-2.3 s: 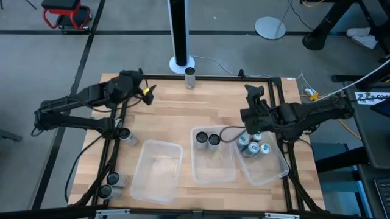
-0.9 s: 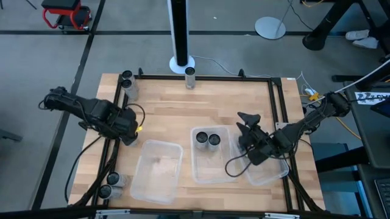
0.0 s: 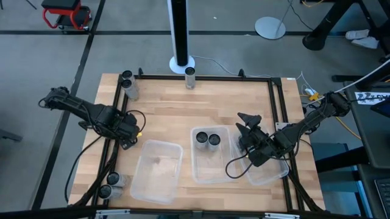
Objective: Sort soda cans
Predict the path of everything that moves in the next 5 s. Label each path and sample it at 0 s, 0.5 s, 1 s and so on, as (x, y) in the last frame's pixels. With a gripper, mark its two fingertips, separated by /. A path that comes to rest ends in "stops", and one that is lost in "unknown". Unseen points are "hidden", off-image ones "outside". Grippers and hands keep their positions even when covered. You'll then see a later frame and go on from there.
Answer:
silver can with dark top: (127, 136) (140, 119) (160, 122) (186, 137) (207, 151) (210, 155) stops
robot's left gripper: (123, 131)/(128, 139) (131, 116)/(136, 124) (154, 108)/(158, 117) (185, 127)/(186, 138) (199, 141)/(198, 152) (206, 146)/(205, 157) (210, 145)/(209, 156) (216, 145)/(214, 158) (196, 143)/(195, 159) (156, 144)/(159, 159) (145, 158)/(150, 173)

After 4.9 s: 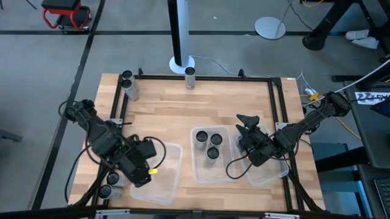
robot's left gripper: (147, 156)/(151, 170) (133, 163)/(140, 177) (121, 170)/(130, 182) (110, 173)/(118, 185) (110, 172)/(119, 184) (112, 170)/(120, 182) (112, 170)/(119, 182) (113, 171)/(118, 181) (115, 164)/(121, 173) (130, 153)/(137, 160) (137, 138)/(144, 145)

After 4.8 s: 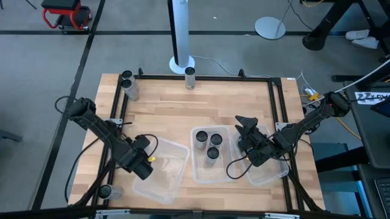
silver can with dark top: (211, 156) (211, 156) (211, 156) (211, 156) (213, 156) (214, 156) (216, 155) (219, 155) (217, 158) (213, 168) (203, 167)
silver can with dark top: hidden hidden hidden (185, 136) (190, 143) (197, 151) (201, 153) (202, 153) (202, 153) (202, 153) (199, 152)
clear plastic bin: (213, 155) (213, 155) (213, 155) (213, 155) (213, 155) (213, 155) (213, 155) (212, 155) (210, 155) (206, 157) (204, 158)
robot's left gripper: (132, 145)/(140, 152) (141, 126)/(148, 134) (146, 108)/(153, 116) (167, 116)/(171, 126) (184, 138)/(186, 149) (187, 140)/(188, 151) (189, 138)/(190, 149) (194, 139)/(194, 150) stops

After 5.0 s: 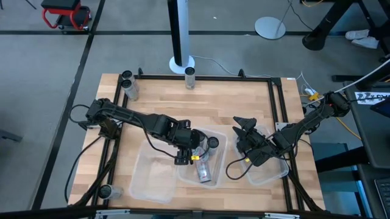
silver can with dark top: (199, 152) (194, 151) (191, 133) (176, 108) (173, 111) (169, 113) stops
robot's left gripper: (192, 140)/(191, 151) (189, 141)/(188, 152) (179, 117)/(181, 129) (167, 96)/(171, 105) (168, 101)/(173, 109) (171, 101)/(175, 109) (175, 99)/(179, 108) (197, 130)/(195, 142) (206, 152)/(201, 164) (209, 157)/(202, 167) (209, 158)/(201, 166)

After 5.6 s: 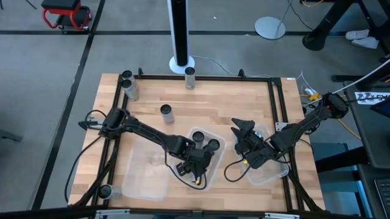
silver can with dark top: (197, 166) (198, 166) (199, 167) (199, 167) hidden hidden hidden (203, 163) (204, 165) (206, 167) (201, 160)
robot's left gripper: (207, 162)/(198, 168) (203, 165)/(194, 170) (203, 165)/(194, 171) (207, 164)/(198, 171) (208, 169)/(198, 173) (210, 169)/(201, 173) (212, 165)/(203, 170) (212, 163)/(204, 170) (213, 160)/(206, 169) (209, 158)/(203, 170) (195, 160)/(189, 172)

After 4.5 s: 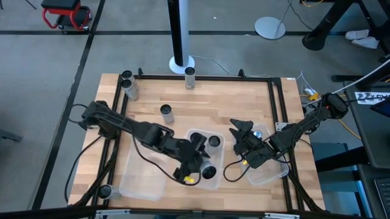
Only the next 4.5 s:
silver can with dark top: (206, 167) (201, 160) (196, 154) (193, 150) (195, 148) (195, 142) stops
robot's left gripper: (209, 158)/(203, 170) (195, 160)/(189, 172) (196, 147)/(192, 160) (200, 145)/(196, 157) (200, 142)/(197, 154) (196, 131)/(194, 143) (187, 131)/(186, 141) (187, 133)/(187, 143) stops
robot's right gripper: (230, 129)/(230, 120) (228, 130)/(229, 121) (218, 144)/(218, 132) (204, 162)/(203, 145) (203, 164)/(199, 151) (204, 152)/(200, 142) (201, 140)/(194, 133) (195, 142)/(187, 135) (194, 141)/(186, 134) (191, 141)/(184, 136)

